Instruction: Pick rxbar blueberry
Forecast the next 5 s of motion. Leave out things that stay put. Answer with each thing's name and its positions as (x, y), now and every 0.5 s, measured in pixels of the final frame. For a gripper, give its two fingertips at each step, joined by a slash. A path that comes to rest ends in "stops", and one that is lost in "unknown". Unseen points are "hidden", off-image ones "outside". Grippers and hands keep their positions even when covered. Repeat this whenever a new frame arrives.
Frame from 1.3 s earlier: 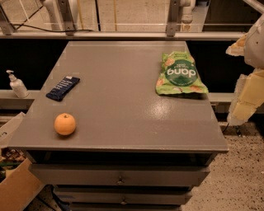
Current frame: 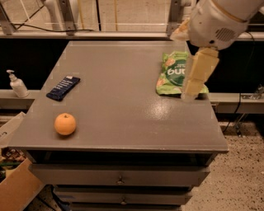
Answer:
robot gripper: (187, 99)/(172, 37) (168, 102)/(148, 39) (164, 104)/(144, 40) (140, 109)/(121, 47) (121, 111)/(103, 50) (107, 111)/(89, 53) (94, 110)/(76, 54) (88, 108)/(70, 53) (81, 106)/(64, 54) (77, 103)/(62, 55) (74, 102)/(68, 57)

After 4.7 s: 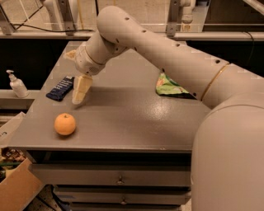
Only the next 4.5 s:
dark blue RXBAR snack bar: (63, 88) (63, 88) (63, 88) (63, 88) (63, 88) (62, 89) (61, 90) (62, 90) (67, 89) (73, 79)
robot gripper: (76, 103)/(64, 56) (74, 102)/(70, 58) (72, 101)/(74, 61) (69, 101)/(73, 64) (64, 100)/(69, 69) (67, 94)/(70, 74) (70, 88)/(72, 78) (74, 83)/(74, 81) (78, 81)/(78, 79) (81, 69)/(80, 67)

